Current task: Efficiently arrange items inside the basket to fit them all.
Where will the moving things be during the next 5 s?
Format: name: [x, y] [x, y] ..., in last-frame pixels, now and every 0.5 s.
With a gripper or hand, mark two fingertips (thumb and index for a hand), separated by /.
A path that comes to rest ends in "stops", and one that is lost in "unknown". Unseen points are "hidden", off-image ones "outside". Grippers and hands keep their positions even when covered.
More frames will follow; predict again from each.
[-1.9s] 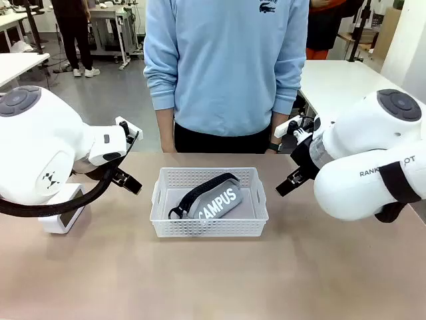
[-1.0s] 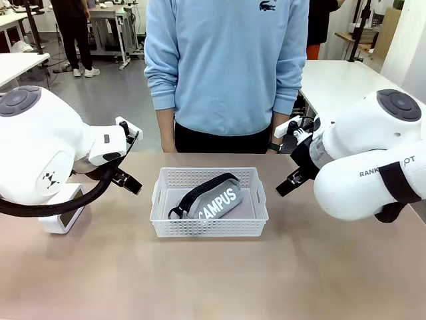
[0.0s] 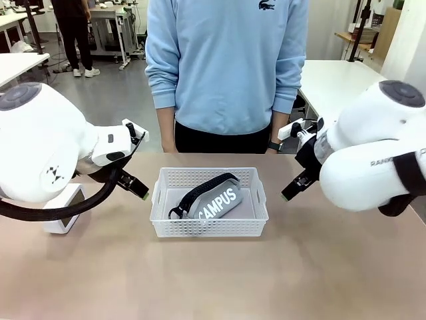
gray CAMPUS pencil case: [210, 199] [210, 199] [210, 199] [211, 199] [240, 194] stops
hand on the left: [178, 157]/[172, 166] [177, 157]/[172, 165] [189, 139]/[188, 149] [201, 198]/[176, 211] [246, 175]/[234, 199] [252, 190]/[238, 208] [190, 151]/[183, 157] [170, 147]/[165, 152] [164, 156]/[159, 163] [170, 157]/[165, 165] [178, 157]/[174, 165]
hand on the right: [265, 159]/[268, 169] [265, 159]/[268, 168] [249, 138]/[251, 147] [222, 171]/[226, 183] [231, 148]/[243, 161] [236, 160]/[249, 173] [256, 148]/[261, 154] [257, 150]/[260, 156] [252, 157]/[255, 164] [255, 158]/[258, 166] [260, 157]/[263, 166]
robot's left gripper: [146, 197]/[124, 183] [103, 164]/[89, 152] outside outside outside outside outside outside [34, 153]/[29, 147] [57, 168]/[36, 157] [62, 173]/[44, 162]
robot's right gripper: [304, 181]/[282, 196] [340, 156]/[324, 166] outside outside outside stops

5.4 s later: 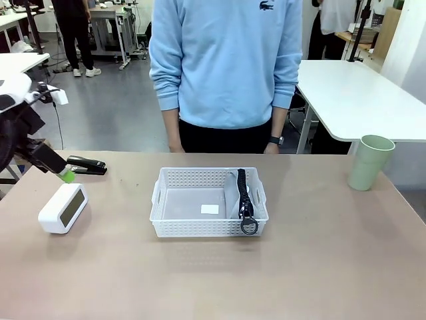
white digital clock: [63, 208] [63, 208] [63, 208] [63, 208] [63, 208] [63, 208] [63, 208] [61, 209] [59, 207] [49, 202] [24, 184]
robot's left gripper: [69, 180]/[49, 169] [65, 183]/[39, 177] [64, 183]/[36, 179] [66, 188]/[37, 185] [77, 204]/[50, 201] [83, 209]/[57, 206] [77, 213]/[59, 211] [75, 212]/[64, 211] [76, 212]/[61, 210] [69, 204]/[54, 203] [32, 182]/[14, 181]

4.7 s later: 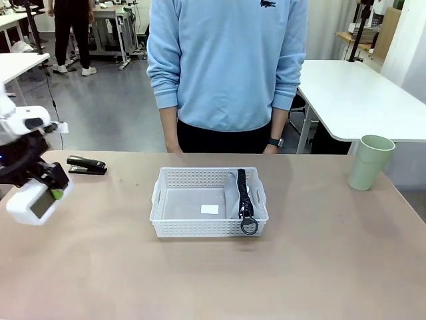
white digital clock: [39, 197] [14, 176] [21, 164] [37, 153] [89, 158] [142, 163] [185, 169] [186, 179] [192, 192] [195, 200] [194, 203]
robot's left gripper: [57, 198]/[41, 196] [28, 175]/[10, 174] [28, 176]/[10, 175] [67, 156]/[48, 151] [186, 164]/[171, 153] [203, 172]/[190, 162] [203, 175]/[191, 165] [204, 177]/[192, 167] [207, 201]/[197, 192] [210, 209]/[199, 200] [206, 213]/[196, 204]

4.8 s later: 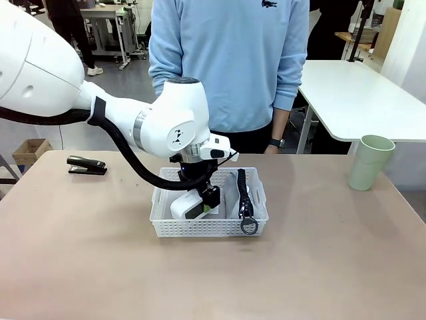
white digital clock: [194, 203] [194, 203] [194, 203] [194, 203] [194, 203] [197, 205] [196, 215] stops
hand on the left: outside outside outside outside [192, 140]/[188, 147] [189, 186]/[191, 198] [186, 201]/[188, 215] [179, 153]/[179, 164] [168, 153]/[164, 161] [164, 156]/[160, 164] [162, 156]/[156, 164]
hand on the right: [264, 157]/[266, 167] [263, 157]/[266, 167] [262, 157]/[265, 166] [261, 156]/[264, 165] [249, 139]/[252, 145] [201, 184]/[211, 198] [192, 209]/[204, 215] [226, 155]/[228, 164] [254, 152]/[258, 159] [244, 153]/[248, 162] [244, 155]/[248, 163]
robot's left gripper: [208, 212]/[197, 204] [208, 212]/[195, 202] [210, 211]/[191, 195] [205, 206]/[185, 191] [142, 169]/[127, 160] [8, 137]/[22, 160] outside/[10, 164] outside/[11, 159] outside/[10, 159] outside/[10, 159] outside/[12, 160]

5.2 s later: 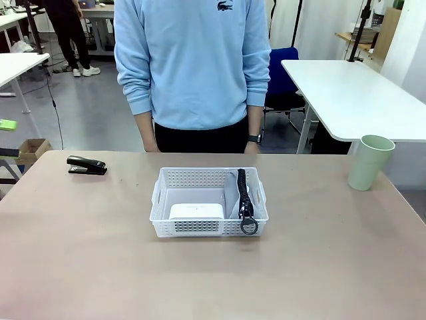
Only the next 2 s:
hand on the left: [160, 155]/[155, 164] [166, 157]/[160, 165] [183, 156]/[178, 165] stops
hand on the right: [244, 155]/[248, 164] [252, 157]/[254, 167] [264, 159]/[267, 169] stops
robot's left gripper: [17, 129]/[19, 153] [69, 141]/[52, 146] [72, 156]/[52, 154] [73, 152]/[54, 150] [66, 155]/[62, 136]

